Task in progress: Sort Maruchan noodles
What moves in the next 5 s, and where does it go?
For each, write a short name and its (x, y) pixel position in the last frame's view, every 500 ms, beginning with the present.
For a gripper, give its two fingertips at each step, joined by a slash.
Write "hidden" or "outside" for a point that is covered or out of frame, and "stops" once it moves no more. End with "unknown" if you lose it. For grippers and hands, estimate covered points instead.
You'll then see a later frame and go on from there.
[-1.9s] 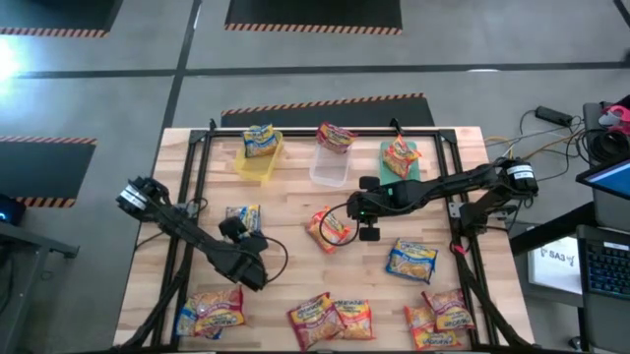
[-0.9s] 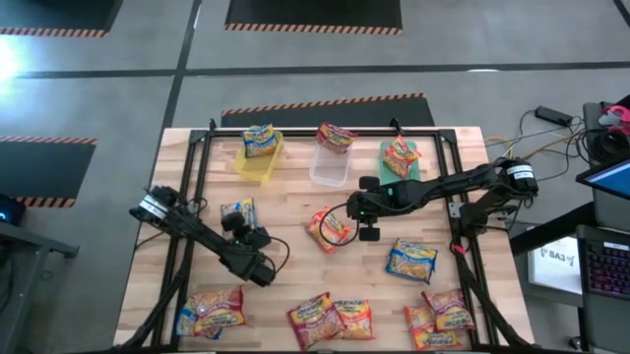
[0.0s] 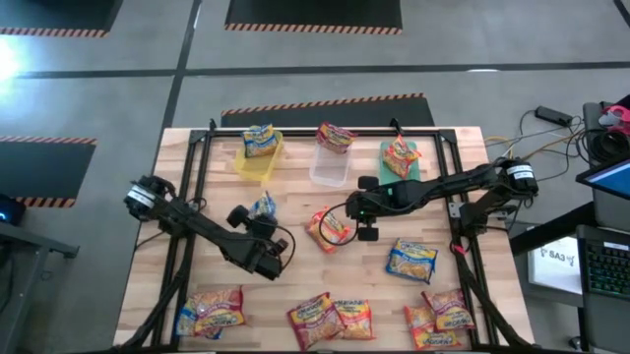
blue noodle packet: (261, 209) (272, 209) (284, 209) (293, 210) (308, 208) (322, 206) (328, 207) (331, 208) (334, 209) stops
orange noodle packet: (329, 229) (329, 229) (329, 229) (329, 229) (330, 230) (332, 230) (335, 233) (337, 235) (339, 237) stops
robot's left gripper: (270, 214)/(270, 214) (281, 201)/(281, 201) (291, 211)/(291, 211) (301, 219)/(301, 219) (315, 214)/(315, 214) (326, 211)/(326, 211) (334, 209)/(334, 209) (344, 212)/(344, 212) (344, 212)/(344, 212) (347, 217)/(348, 219) (350, 224)/(355, 236)
robot's right gripper: (354, 212)/(354, 209) (344, 213)/(346, 209) (340, 220)/(341, 216) (341, 214)/(345, 211) (327, 202)/(333, 199) (327, 205)/(334, 204) (332, 209)/(340, 210) (335, 209)/(342, 209) (336, 209)/(341, 209) (337, 208)/(337, 208) (337, 202)/(337, 202)

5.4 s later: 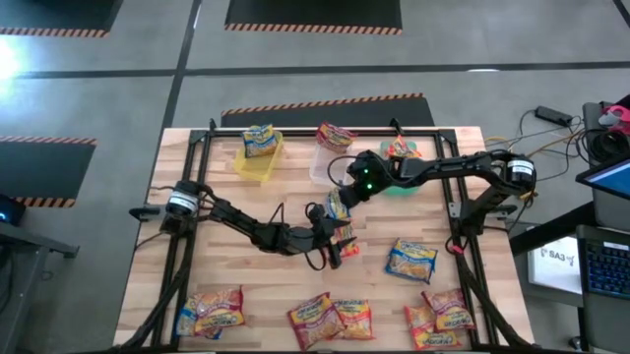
blue noodle packet: (337, 206) (338, 207) (338, 208) (334, 209) (332, 204) (318, 179) (304, 155) (282, 139) (266, 135) (266, 138) (276, 145)
yellow plastic container: (259, 157) (259, 157) (259, 157) (259, 157) (259, 157) (259, 157) (259, 157) (259, 157) (259, 157) (264, 157) (276, 158)
blue noodle packet: (260, 141) (260, 141) (260, 141) (260, 141) (260, 141) (260, 141) (260, 141) (260, 142) (260, 143) (265, 145) (278, 149)
robot's left gripper: (351, 224)/(356, 237) (332, 214)/(339, 227) (320, 208)/(327, 220) (320, 210)/(326, 221) (314, 212)/(321, 222) (316, 208)/(323, 218) (276, 182)/(287, 189) (246, 182)/(257, 186) (239, 182)/(250, 186) stops
robot's right gripper: (341, 201)/(341, 201) (342, 202)/(342, 202) (338, 207)/(343, 205) (333, 209)/(336, 208) (334, 208)/(334, 208) (325, 184)/(325, 184) (312, 147)/(312, 147) (290, 142)/(290, 142) (270, 130)/(270, 130) (274, 140)/(274, 140) (286, 143)/(286, 143)

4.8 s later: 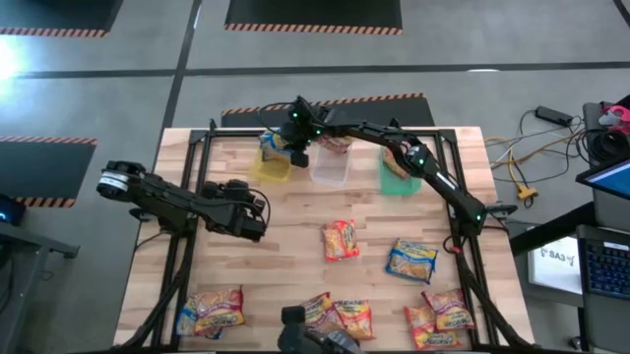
robot's left gripper: (235, 181)/(246, 186) (234, 181)/(246, 185) (234, 181)/(246, 185) (234, 181)/(246, 185) (235, 181)/(246, 185) (250, 190)/(260, 198) (289, 205)/(294, 216) (310, 216)/(314, 228) (319, 235)/(323, 246) (320, 240)/(323, 251) (322, 240)/(326, 250)
robot's right gripper: (286, 147)/(286, 147) (289, 148)/(289, 148) (289, 151)/(289, 151) (288, 149)/(288, 144) (292, 142)/(293, 133) (309, 161)/(310, 156) (353, 169)/(355, 162) (361, 209)/(364, 204) (359, 231)/(365, 228) (352, 236)/(359, 233) (343, 238)/(349, 235)

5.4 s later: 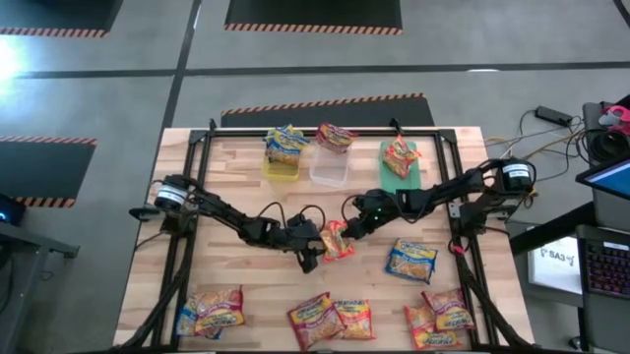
orange noodle packet: (337, 241) (336, 242) (336, 242) (337, 242) (343, 235) (350, 227) (361, 212) (379, 185) (395, 164) (402, 163) (402, 164)
robot's right gripper: (340, 236)/(346, 233) (336, 240)/(340, 237) (337, 242)/(340, 239) (338, 241)/(339, 241) (344, 241)/(344, 241) (348, 232)/(348, 232) (356, 219)/(356, 219) (377, 188)/(377, 187) (398, 167)/(398, 167) (404, 158)/(404, 158) (402, 164)/(402, 164)

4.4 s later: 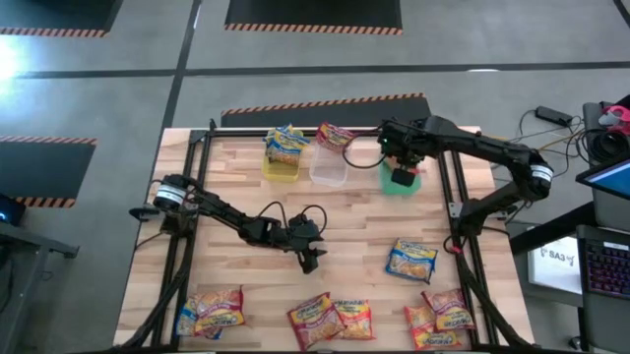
orange noodle packet: (402, 162) (402, 164) (402, 164) (402, 163) (403, 164) (403, 165) (402, 163) (400, 159) (398, 155) (396, 150) (394, 148)
green plastic container: (400, 168) (400, 168) (400, 168) (400, 167) (401, 167) (401, 167) (400, 166) (399, 164) (397, 161) (395, 158) (395, 156)
robot's right gripper: (404, 158)/(404, 158) (402, 163)/(402, 163) (405, 163)/(405, 163) (404, 155)/(404, 154) (406, 151)/(405, 145) (401, 171)/(404, 167) (405, 181)/(407, 179) (404, 176)/(406, 174) (401, 161)/(403, 159) (400, 153)/(402, 151) (398, 153)/(400, 152)

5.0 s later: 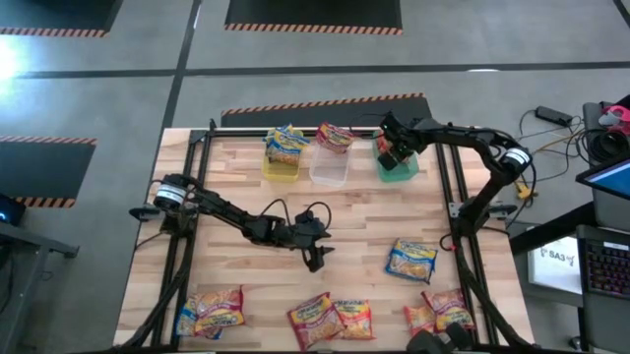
robot's right gripper: (398, 153)/(400, 152) (397, 158)/(402, 155) (386, 179)/(390, 176) (388, 219)/(392, 213) (406, 256)/(413, 247) (430, 285)/(433, 273) (430, 309)/(439, 301) (422, 316)/(431, 309) (440, 314)/(450, 306) (451, 317)/(461, 309) (455, 314)/(459, 310)

